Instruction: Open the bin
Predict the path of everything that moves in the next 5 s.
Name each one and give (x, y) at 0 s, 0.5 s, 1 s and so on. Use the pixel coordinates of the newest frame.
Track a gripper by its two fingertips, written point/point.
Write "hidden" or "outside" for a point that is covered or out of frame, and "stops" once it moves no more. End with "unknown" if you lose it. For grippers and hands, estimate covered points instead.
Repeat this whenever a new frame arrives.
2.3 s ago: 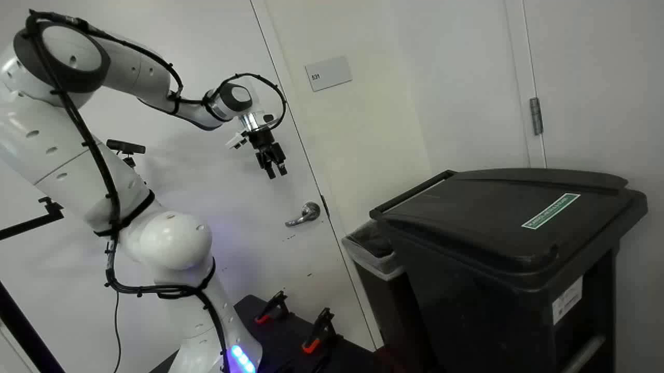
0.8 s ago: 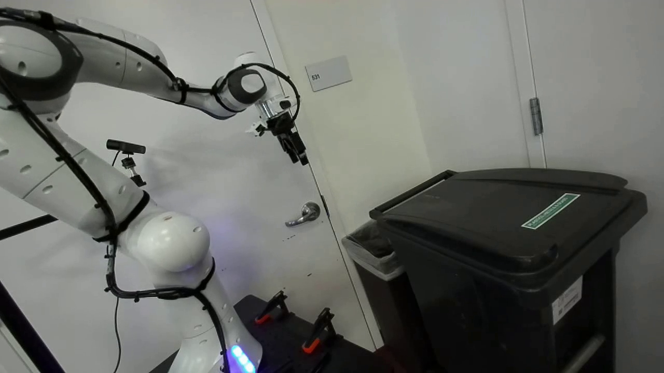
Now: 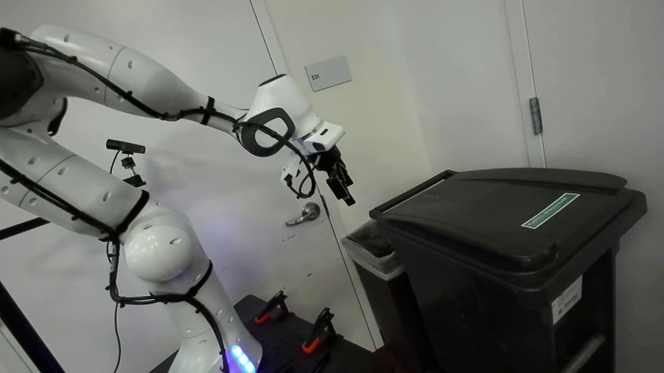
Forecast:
gripper: (352, 202)/(350, 185) (372, 209)/(372, 187) (379, 204)/(381, 181) (404, 221)/(413, 191) (421, 231)/(432, 197) (423, 235)/(435, 201) (430, 240)/(442, 204) (445, 260)/(452, 223) (465, 282)/(471, 243) (455, 279)/(458, 239) (455, 250)/(458, 211)

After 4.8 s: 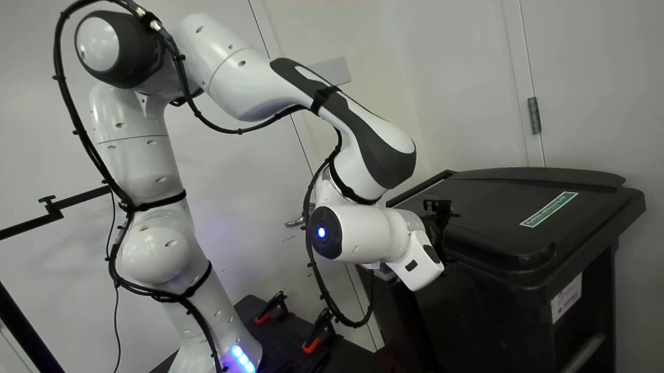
black bin lid: (503, 212) (503, 212) (503, 212) (503, 212) (503, 212) (503, 208) (502, 203) (501, 197) (494, 170) (480, 146) (465, 131)
gripper: (453, 261)/(456, 220) (449, 246)/(452, 209) (452, 246)/(455, 210) (468, 246)/(472, 210) (479, 242)/(482, 206) (480, 237)/(482, 215) (477, 232)/(478, 227) (468, 215)/(468, 210) (452, 180)/(451, 175) (435, 152)/(433, 147) (413, 128)/(411, 124)

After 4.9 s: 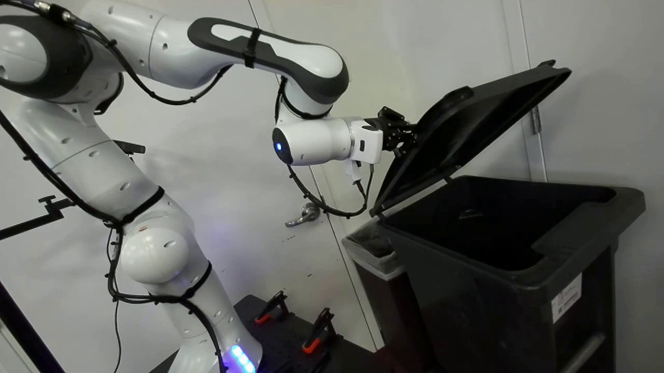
black bin lid: (469, 134) (454, 124) (458, 126) (455, 125) (433, 119) (412, 113) (400, 115) (393, 118) (391, 119) (386, 126) (381, 133)
gripper: (420, 135)/(418, 130) (402, 121)/(400, 117) (407, 126)/(404, 122) (403, 123)/(400, 119) (378, 106)/(375, 104) (360, 101)/(358, 100) (349, 102)/(346, 102) (343, 109)/(341, 110) (343, 110)/(341, 111) (329, 108)/(328, 109) (319, 114)/(318, 116)

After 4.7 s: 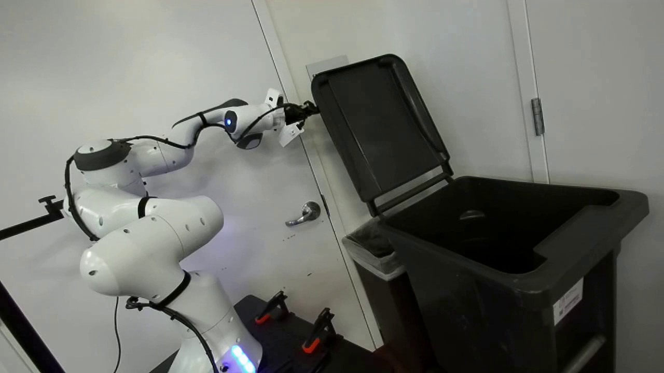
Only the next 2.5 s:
gripper: (320, 110)/(318, 111) (321, 116)/(319, 118) (318, 116)/(315, 122) (305, 106)/(297, 121) (302, 100)/(291, 117) (315, 96)/(296, 108)

